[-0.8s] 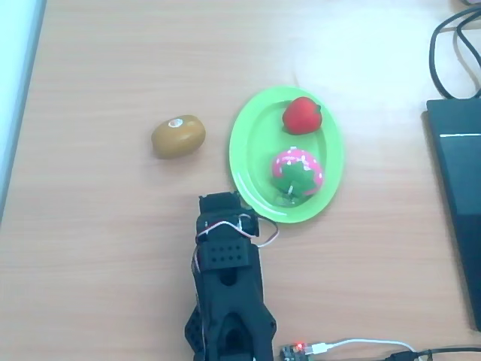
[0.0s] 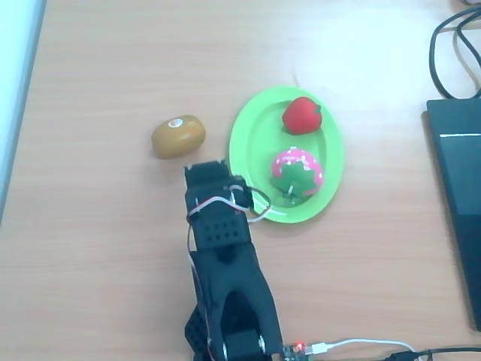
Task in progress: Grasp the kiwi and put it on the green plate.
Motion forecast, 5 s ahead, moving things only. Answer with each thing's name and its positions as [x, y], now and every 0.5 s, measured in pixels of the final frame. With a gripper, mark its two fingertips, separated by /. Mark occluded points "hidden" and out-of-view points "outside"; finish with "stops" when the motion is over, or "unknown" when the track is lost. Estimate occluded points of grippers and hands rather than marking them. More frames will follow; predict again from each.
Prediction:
brown kiwi: [178, 137] [178, 137] [178, 137] [178, 137] [178, 137] [179, 135] [178, 129] [177, 124] [208, 111] [249, 97] hidden
gripper: [212, 197]/[212, 197] [209, 160]/[207, 141] [209, 162]/[201, 112] [197, 152]/[186, 108] [188, 156]/[175, 116] [198, 166]/[189, 129] [201, 164]/[194, 136] [199, 160]/[192, 133] [220, 125]/[216, 94] [270, 132]/[274, 102] [286, 158]/[292, 131]

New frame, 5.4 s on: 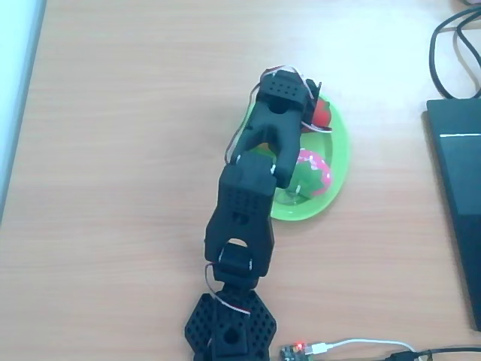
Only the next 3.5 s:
gripper: [282, 157]/[288, 129] [276, 159]/[283, 121] [261, 133]/[268, 89] [230, 120]/[230, 119] [216, 183]/[216, 183] [216, 200]/[216, 200] [217, 228]/[217, 227] [219, 230]/[219, 229]

